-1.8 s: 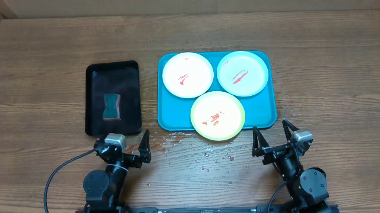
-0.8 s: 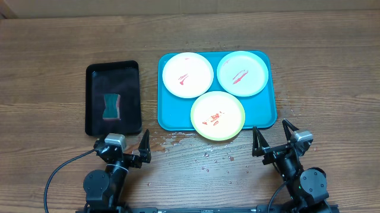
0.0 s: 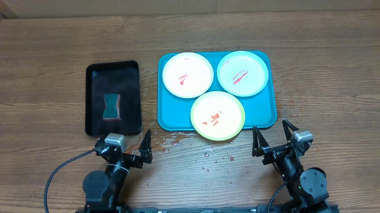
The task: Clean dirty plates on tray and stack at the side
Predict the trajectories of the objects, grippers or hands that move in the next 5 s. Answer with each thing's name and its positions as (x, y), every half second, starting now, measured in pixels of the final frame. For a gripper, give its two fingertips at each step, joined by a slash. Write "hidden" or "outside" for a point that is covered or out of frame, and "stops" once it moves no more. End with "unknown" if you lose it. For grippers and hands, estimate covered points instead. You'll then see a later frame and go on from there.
robot's left gripper: (119, 126)/(148, 130) (114, 116)/(146, 122) (80, 96)/(117, 91) (99, 93)/(130, 90) (93, 102)/(119, 92) (101, 102)/(119, 94) (103, 102)/(120, 94) (107, 105)/(121, 98) (108, 105)/(120, 99) (113, 103)/(113, 102) (110, 95)/(110, 95)

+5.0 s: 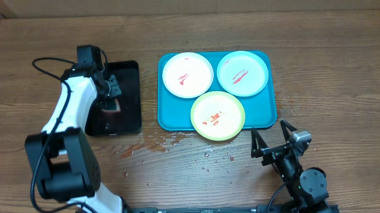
green and pink sponge: (110, 101) (111, 100) (112, 100) (113, 100) (124, 97) (153, 83) (187, 64) (188, 75) stops
robot's left gripper: (110, 95)/(110, 95) (109, 93)/(109, 93) (113, 92)/(113, 92) (114, 93)/(114, 93) (118, 94)/(118, 94) (175, 57)/(175, 57) (191, 55)/(191, 55) (191, 68)/(191, 68) (190, 70)/(190, 70) stops
robot's right gripper: (251, 129)/(279, 121) (241, 138)/(257, 130) (239, 140)/(252, 133) (237, 130)/(259, 124) (228, 116)/(251, 110) (245, 99)/(270, 97) (247, 99)/(271, 97) (246, 99)/(268, 98) (222, 93)/(241, 88) (213, 76)/(225, 74) (208, 82)/(219, 80)

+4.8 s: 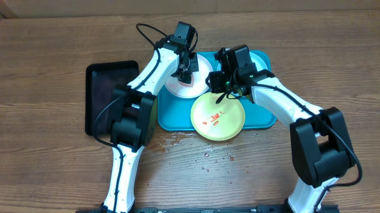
green and pink sponge: (186, 76) (186, 76) (186, 76) (187, 77) (188, 81) (184, 83) (178, 84) (181, 85) (185, 84) (177, 83) (179, 83)
white plate: (188, 75) (188, 75) (187, 76) (185, 82) (184, 83) stops
robot's left gripper: (187, 70)/(188, 70) (188, 70)/(188, 70) (188, 70)/(188, 70) (189, 71)/(189, 71) (190, 75)/(190, 75) (182, 77)/(182, 77) (176, 78)/(176, 78) (179, 84)/(179, 84) (183, 77)/(183, 77) (170, 78)/(170, 78) (190, 75)/(190, 75)
robot's right gripper: (209, 82)/(219, 80) (208, 82)/(218, 81) (208, 83)/(214, 83) (212, 80)/(212, 80) (211, 77)/(211, 77) stops

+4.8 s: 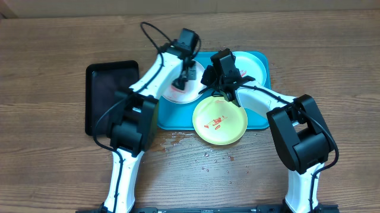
green and pink sponge: (179, 83) (179, 83) (181, 83) (185, 80) (174, 82) (176, 86) (185, 82) (171, 83) (168, 81) (170, 78) (172, 75)
robot's left gripper: (185, 77)/(185, 77) (186, 74)/(186, 74) (181, 84)/(181, 84) (190, 72)/(190, 72) (168, 76)/(168, 75) (177, 84)/(177, 84) (189, 76)/(189, 76) (166, 77)/(166, 77) (180, 75)/(181, 74) (183, 66)/(183, 66) (166, 69)/(166, 69)

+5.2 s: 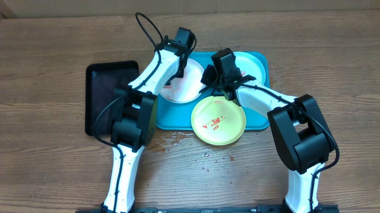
green and pink sponge: (168, 79) (161, 72) (115, 61) (119, 89) (122, 100) stops
white plate: (181, 80) (178, 78) (180, 78) (181, 78) (181, 78) (181, 78) (181, 78) (181, 78) (178, 78) (182, 72) (201, 53)
robot's left gripper: (161, 73)/(161, 73) (155, 56)/(155, 56) (116, 52)/(116, 52) (121, 91)/(121, 91) (109, 100)/(132, 95) (107, 67)/(136, 62) (110, 61)/(141, 57) (110, 61)/(141, 57) (113, 60)/(144, 55) (113, 60)/(144, 55) (117, 58)/(146, 53)
robot's right gripper: (209, 76)/(209, 76) (208, 77)/(208, 77) (212, 69)/(212, 69) (216, 74)/(216, 74) (216, 75)/(216, 75) (210, 75)/(219, 77) (198, 84)/(210, 85) (197, 82)/(208, 83) (203, 81)/(203, 81) (207, 69)/(207, 69) (242, 38)/(242, 38)

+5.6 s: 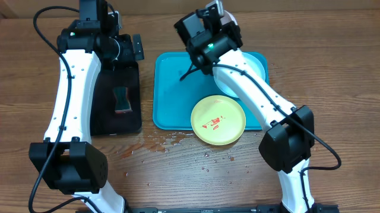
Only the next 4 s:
white plate: (224, 30) (215, 35) (213, 52) (210, 55) (207, 58) (263, 50) (318, 67) (320, 80) (319, 79)
robot's left gripper: (113, 57)/(142, 50) (106, 54)/(133, 50) (107, 53)/(135, 51) (107, 54)/(135, 52) (108, 57)/(136, 55) (134, 62)/(162, 66) (152, 63)/(180, 70) stops
robot's right gripper: (239, 34)/(239, 33) (228, 36)/(228, 36) (224, 47)/(224, 47) (221, 48)/(221, 48) (236, 50)/(236, 50) (303, 51)/(303, 51) (350, 82)/(351, 82) (344, 87)/(353, 93) (336, 69)/(349, 77)

